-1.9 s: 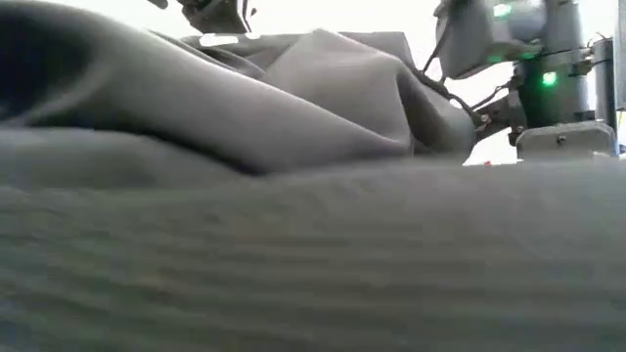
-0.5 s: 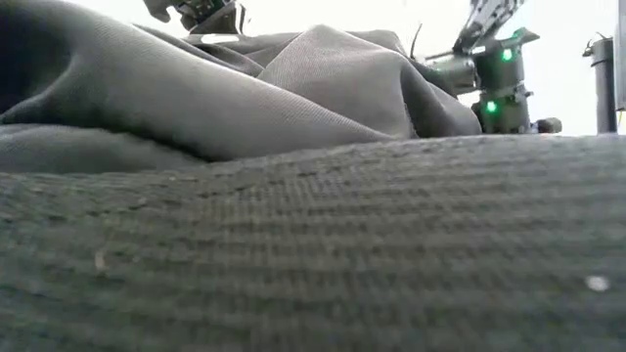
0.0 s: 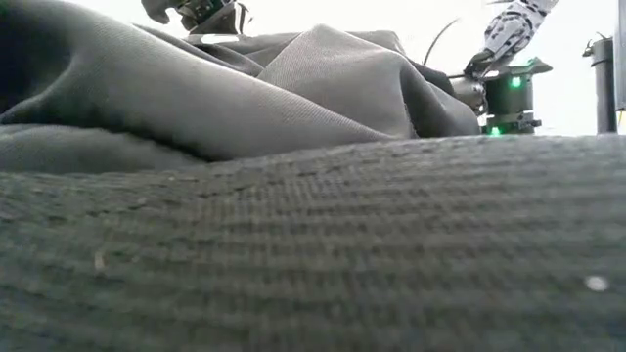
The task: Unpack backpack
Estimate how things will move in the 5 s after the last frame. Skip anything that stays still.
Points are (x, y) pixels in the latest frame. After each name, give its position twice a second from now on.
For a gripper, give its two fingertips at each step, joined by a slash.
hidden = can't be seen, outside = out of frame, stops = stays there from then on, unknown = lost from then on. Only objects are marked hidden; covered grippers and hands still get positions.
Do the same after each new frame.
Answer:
left gripper: (233, 59)/(241, 57) (233, 59)/(241, 57) (233, 59)/(241, 57) (233, 60)/(241, 58) (234, 62)/(242, 60) (235, 63)/(243, 61) (237, 63)/(245, 61) (237, 62)/(245, 60) (237, 58)/(245, 56) (255, 45)/(265, 42) (248, 53)/(259, 49)
right gripper: (495, 210)/(509, 210) (495, 213)/(509, 213) (469, 205)/(481, 205) (423, 163)/(436, 163) (373, 113)/(387, 113) (328, 80)/(347, 80) (301, 74)/(327, 74) (313, 72)/(325, 72) (338, 34)/(350, 34) (416, 20)/(429, 18) outside

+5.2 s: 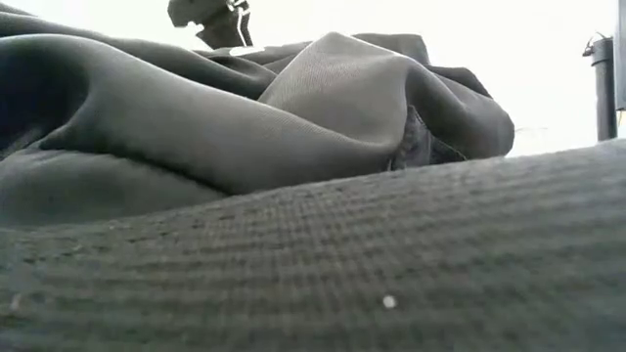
black backpack: (288, 199) (288, 199) (288, 199) (269, 215) (170, 189) stops
smartphone in pink case: hidden hidden hidden hidden (516, 232) (516, 232) (516, 232) (516, 232) (516, 232) (506, 236) (493, 241)
left gripper: (242, 58)/(253, 54) (242, 41)/(254, 39) outside outside outside (284, 28)/(290, 24) (361, 86)/(367, 82) (378, 98)/(383, 93) (371, 108)/(376, 103) stops
right gripper: outside outside (486, 70)/(573, 115) (372, 225)/(396, 227) (301, 221)/(318, 225) (449, 121)/(456, 121) (582, 163)/(591, 163) (532, 208)/(541, 208) (501, 215)/(509, 215) (502, 222)/(512, 222) (511, 230)/(524, 230)

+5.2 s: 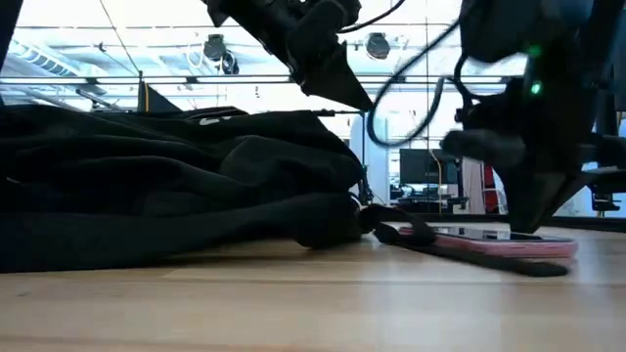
smartphone in pink case: (488, 242) (490, 245) (499, 249) (553, 256) (577, 257) (576, 257) (568, 257) (561, 256) (559, 256) (548, 253) (550, 253)
left gripper: (369, 112)/(374, 108) (352, 121)/(358, 117) (353, 119)/(359, 115) (376, 113)/(382, 107) (403, 122)/(410, 114) (439, 172)/(445, 164) (435, 198)/(441, 190) (434, 241)/(442, 232) (441, 239)/(451, 227) stops
right gripper: (515, 234)/(528, 234) (483, 214)/(492, 216) (479, 240)/(491, 242) outside outside outside outside outside outside outside outside

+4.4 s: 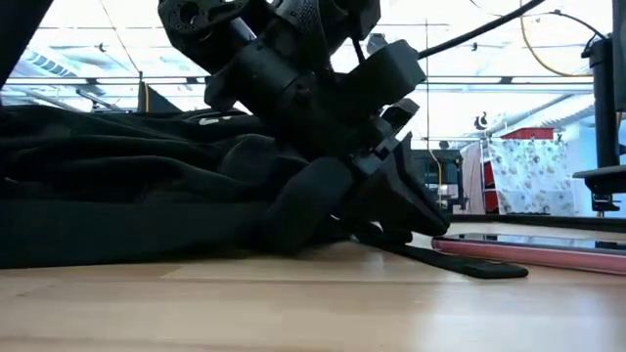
left gripper: (440, 237)/(450, 225) (439, 240)/(449, 228) (437, 243)/(448, 232) (434, 248)/(444, 236) (429, 250)/(442, 233) (427, 247)/(451, 218) (426, 246)/(454, 211) stops

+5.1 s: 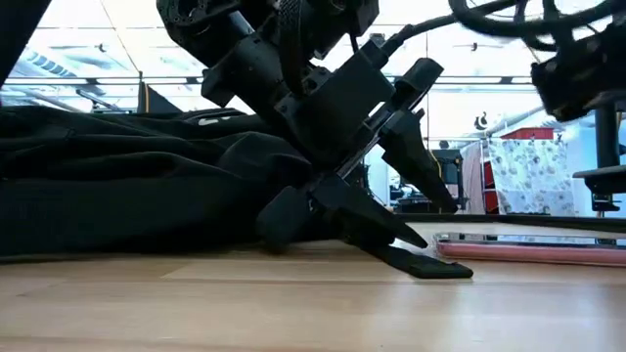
left gripper: (426, 246)/(457, 211) (428, 246)/(458, 210) (428, 246)/(458, 210) (433, 241)/(465, 202) (439, 245)/(472, 206) (444, 252)/(479, 214) (449, 257)/(484, 220) (451, 257)/(485, 219) stops

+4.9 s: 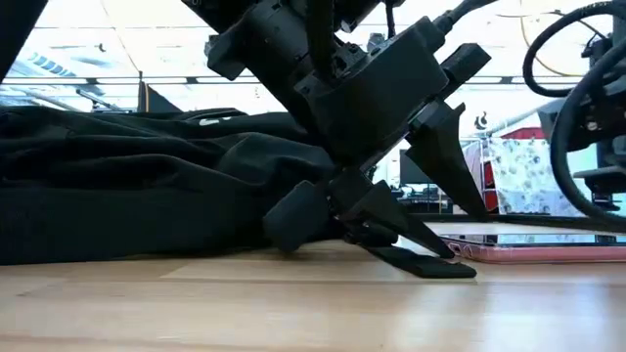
smartphone in pink case: (548, 248) (544, 248) (541, 247) (541, 247) (541, 246) (540, 246) (538, 232) (532, 191) stops
left gripper: (455, 256)/(488, 219) (455, 256)/(488, 219) (455, 256)/(488, 219) (456, 256)/(490, 218) (461, 256)/(496, 217) (467, 257)/(505, 216) (479, 243)/(515, 201) (507, 197)/(529, 157) (507, 200)/(526, 168) (511, 197)/(522, 166) (508, 195)/(521, 165)

